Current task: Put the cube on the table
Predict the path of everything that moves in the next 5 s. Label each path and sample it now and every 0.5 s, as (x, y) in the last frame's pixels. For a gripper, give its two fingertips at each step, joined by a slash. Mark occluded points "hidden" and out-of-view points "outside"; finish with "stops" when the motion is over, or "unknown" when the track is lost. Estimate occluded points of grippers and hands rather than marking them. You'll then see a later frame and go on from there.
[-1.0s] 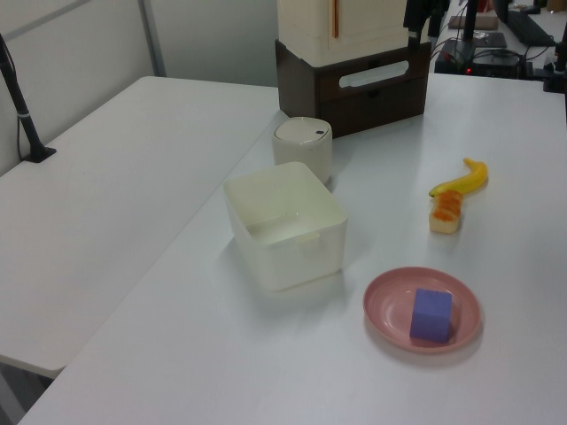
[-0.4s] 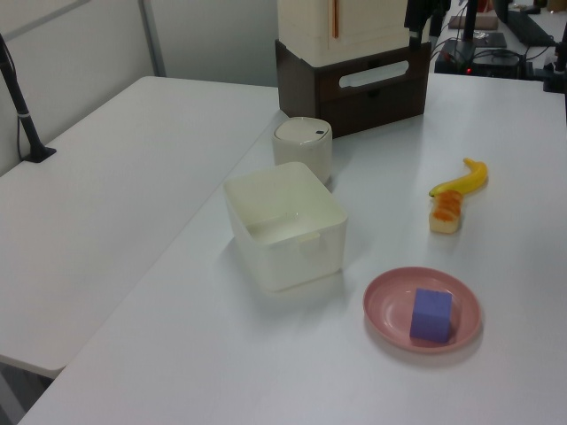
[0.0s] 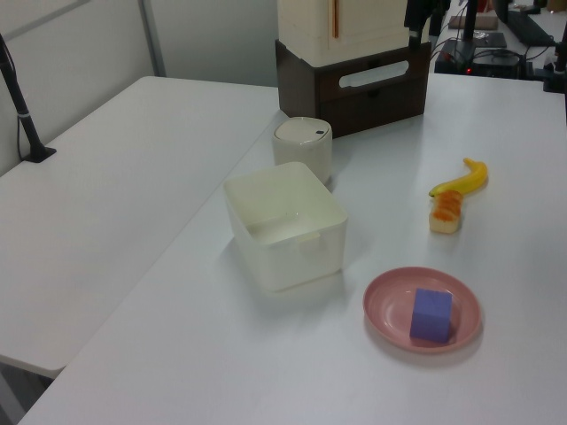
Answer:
gripper: (434, 35)/(415, 48) (433, 38)/(414, 51) (432, 38)/(414, 52) (432, 38)/(414, 53) (431, 40)/(413, 55) (431, 45)/(414, 60) (428, 89)/(419, 112) (428, 153)/(430, 181) (449, 207)/(457, 244) (452, 255)/(459, 299) (443, 280)/(447, 326)

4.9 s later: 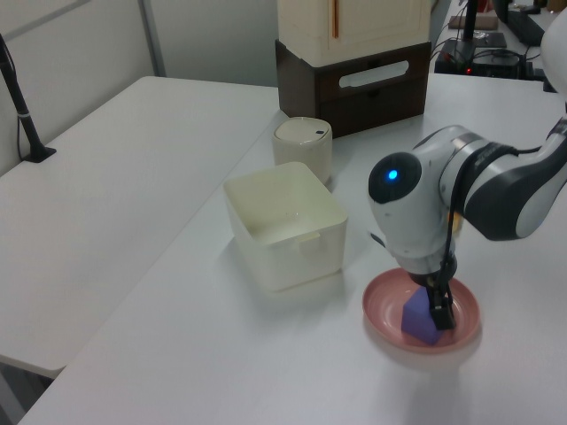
purple cube: (426, 316) (419, 314) (410, 304) (397, 285) (383, 234) (379, 190) (391, 175) (399, 190) stops
gripper: (445, 278)/(451, 324) (433, 279)/(436, 322) (432, 293)/(433, 307) (420, 278)/(419, 290) (403, 235)/(401, 241) (395, 183)/(391, 188) (407, 166)/(404, 171) (412, 159)/(398, 177) (414, 99)/(397, 116) (454, 27)/(428, 42) (470, 6)/(445, 21)

